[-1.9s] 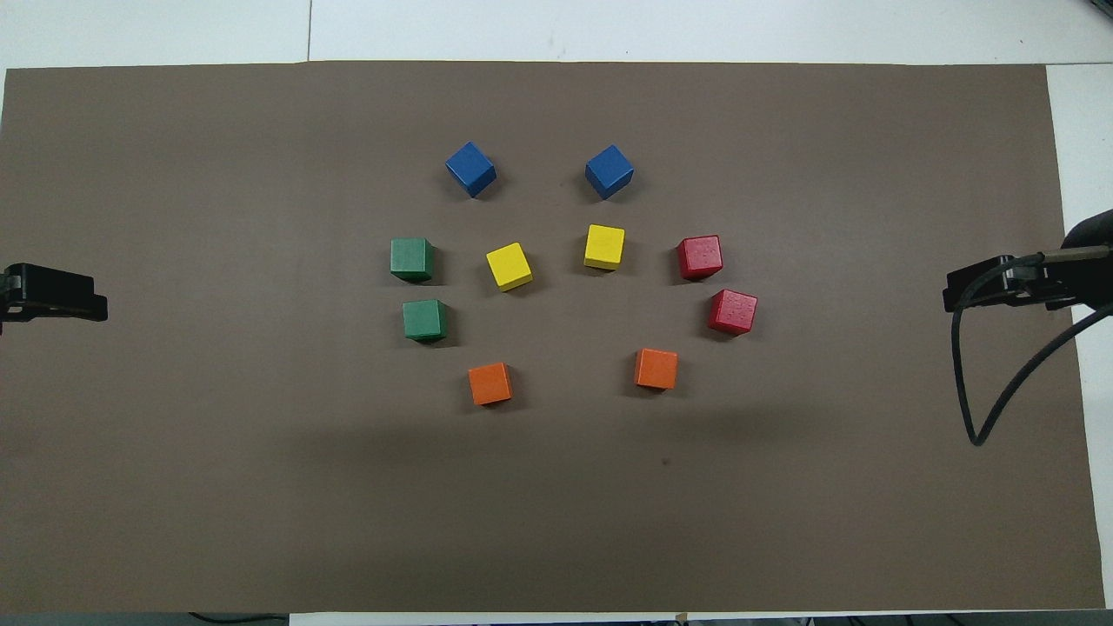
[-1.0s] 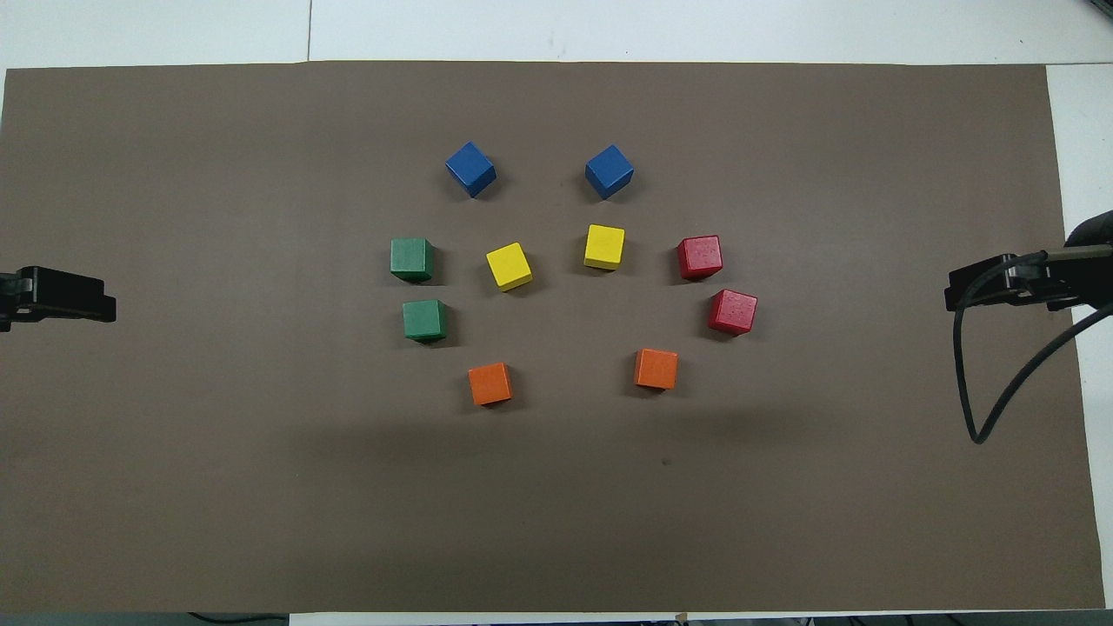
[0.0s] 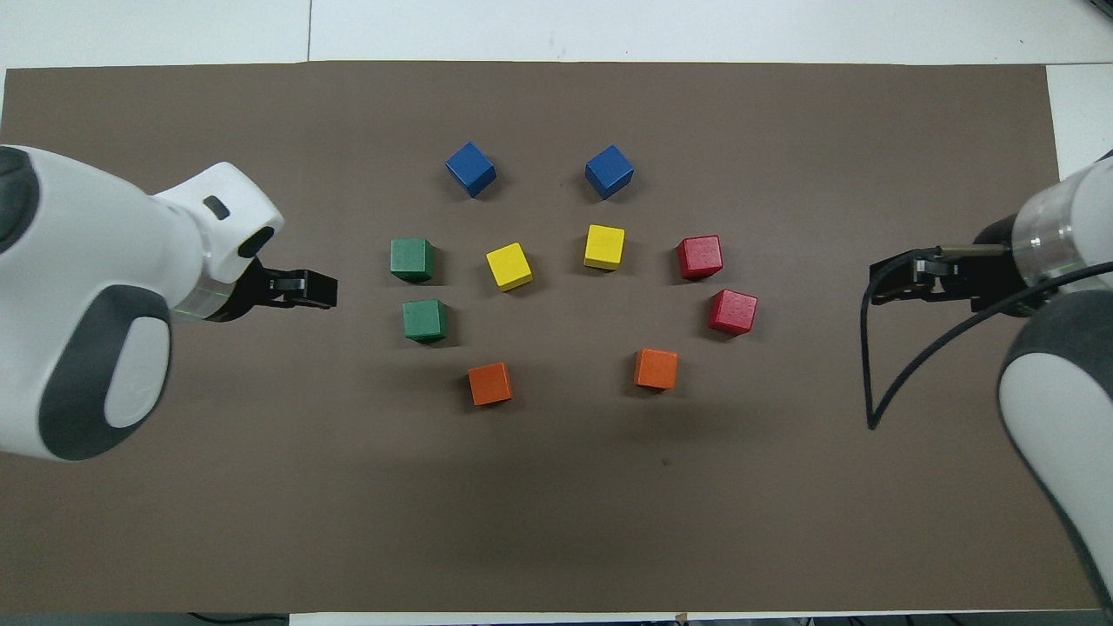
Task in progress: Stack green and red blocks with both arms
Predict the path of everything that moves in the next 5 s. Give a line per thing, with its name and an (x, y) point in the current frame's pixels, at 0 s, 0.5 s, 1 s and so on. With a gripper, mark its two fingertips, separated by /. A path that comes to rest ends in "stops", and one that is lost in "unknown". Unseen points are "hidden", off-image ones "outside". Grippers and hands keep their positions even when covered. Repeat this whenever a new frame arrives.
green block: (423, 320) (423, 320) (423, 320) (423, 320) hidden hidden (419, 311) (306, 272) (251, 286) (197, 301) (143, 316)
red block: (732, 313) (732, 313) (732, 313) (732, 313) (732, 313) (732, 313) (732, 313) (732, 313) (777, 294) (822, 274) (868, 255)
robot's left gripper: (330, 296)/(253, 295) (413, 305)/(346, 304) (437, 313)/(373, 313) (454, 323)/(393, 324) (460, 327)/(400, 329) (454, 329)/(419, 330) (442, 318)/(406, 320) (309, 288)/(269, 292) (136, 311)/(95, 314) (136, 332)/(98, 332) (155, 331)/(119, 329)
robot's right gripper: (956, 298)/(864, 291) (821, 280)/(741, 270) (791, 262)/(719, 252) (782, 274)/(715, 265) (781, 298)/(716, 286) (786, 310)/(721, 296) (777, 308)/(714, 294) (770, 308)/(709, 294) (757, 307)/(699, 294) (746, 305)/(711, 297) (887, 243)/(848, 245)

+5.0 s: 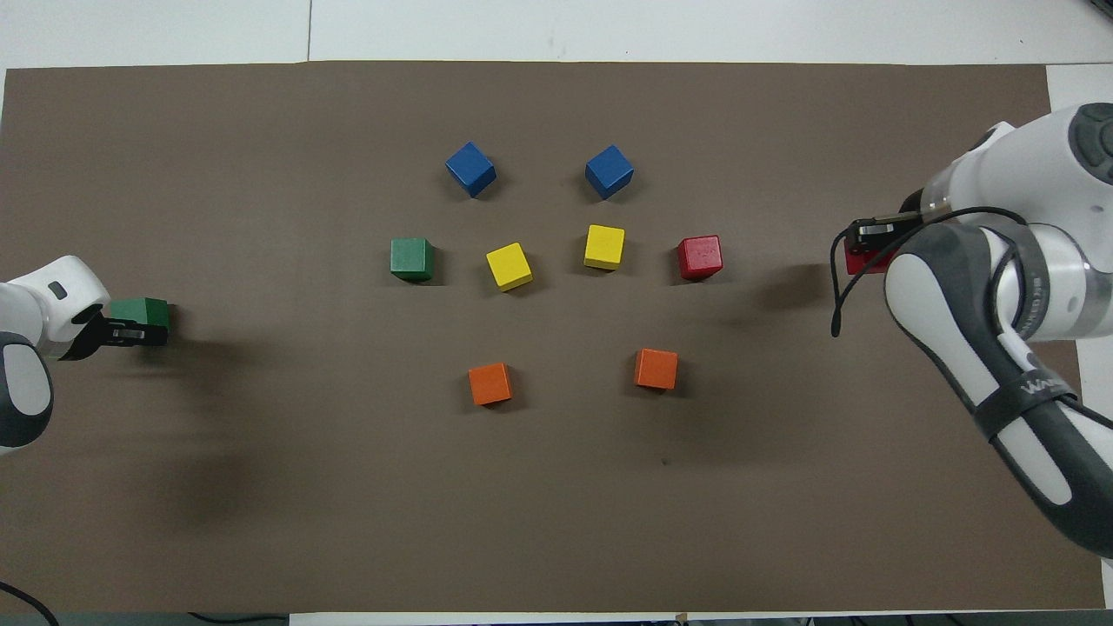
green block: (410, 259) (410, 259) (410, 259) (410, 259) (410, 259) (410, 259) (410, 259) (410, 259) (410, 259) (410, 262) (343, 243)
robot's left gripper: (156, 332)/(120, 329) (161, 334)/(125, 331) (167, 333)/(107, 328) (140, 273)/(71, 259) (268, 239)/(200, 223) (379, 238)/(317, 221) (423, 245)/(365, 230) (431, 245)/(373, 237) (438, 247)/(379, 242) (429, 255)/(395, 251) (379, 235)/(343, 234)
robot's right gripper: (892, 243)/(853, 245) (905, 254)/(868, 257) (898, 258)/(862, 262) (894, 260)/(859, 265) (893, 259)/(854, 264) (928, 245)/(863, 255) (816, 227)/(739, 231) (757, 194)/(687, 195) (742, 208)/(677, 208) (749, 223)/(685, 224) (746, 239)/(684, 242)

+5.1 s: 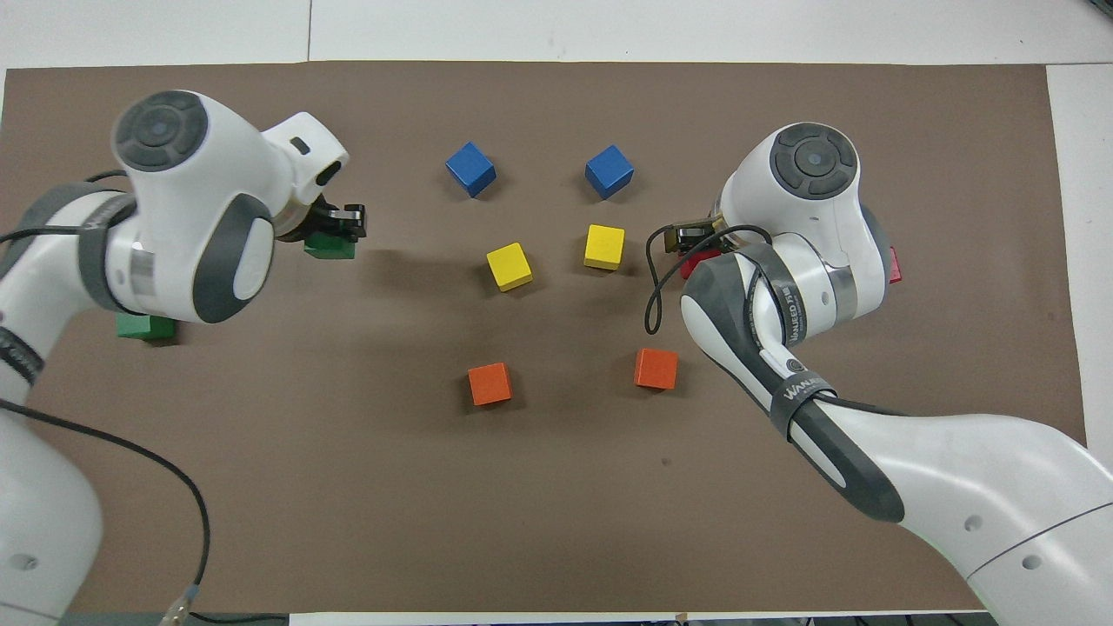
green block: (330, 240) (202, 256) (98, 288) (101, 316) (113, 323) stops
red block: (699, 257) (699, 257) (699, 257) (699, 257) (748, 256) (800, 255) (930, 254) (912, 260) (897, 261) stops
robot's left gripper: (352, 231)/(314, 231) (201, 250)/(159, 253) (106, 291)/(66, 291) (122, 313)/(83, 314) (133, 318)/(95, 318) (136, 320)/(98, 322) (139, 321)/(102, 323) (139, 320)/(101, 321) (147, 318)/(82, 321) (126, 295)/(57, 297) (101, 249)/(22, 253)
robot's right gripper: (746, 241)/(684, 245) (737, 251)/(676, 256) (734, 249)/(673, 254) (718, 252)/(684, 256) (768, 252)/(731, 255) (920, 241)/(878, 245) (961, 244)/(919, 248) (938, 251)/(898, 255) (922, 255)/(883, 260) stops

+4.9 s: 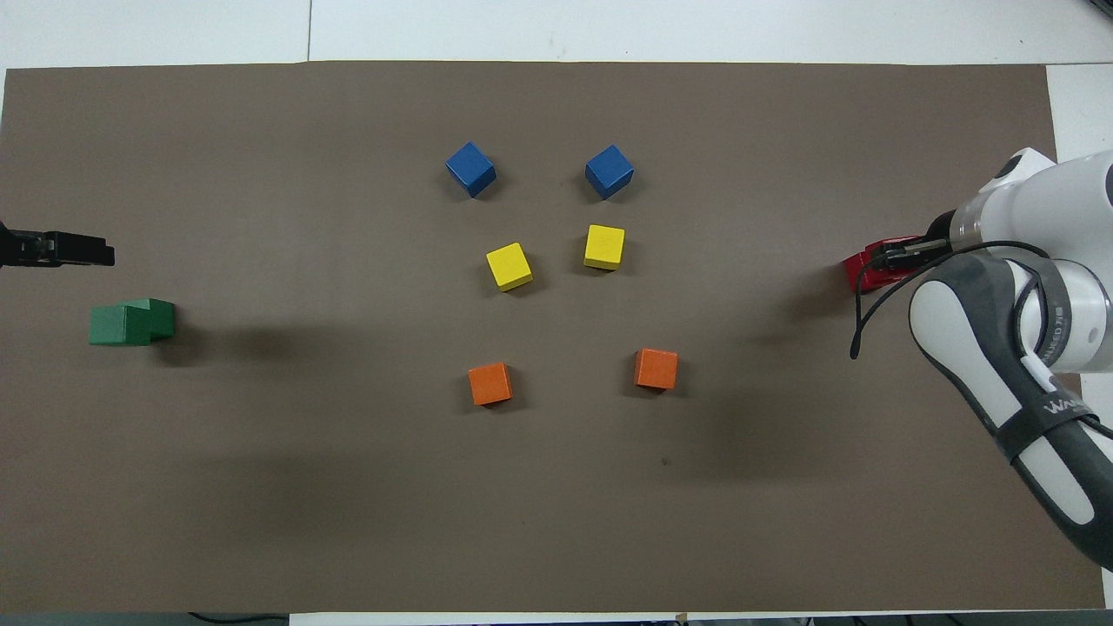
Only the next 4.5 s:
robot's left gripper: (101, 254)/(23, 256) (91, 239)/(4, 252) (84, 254)/outside (88, 281)/outside (103, 295)/(7, 308) (101, 292)/(4, 306) (97, 292)/(1, 306) stops
robot's right gripper: (916, 255)/(878, 260) (912, 258)/(875, 263) (910, 261)/(873, 265) (924, 254)/(865, 262) (933, 256)/(867, 264) (985, 253)/(907, 265) (1035, 284)/(945, 298) (1043, 292)/(952, 305) stops

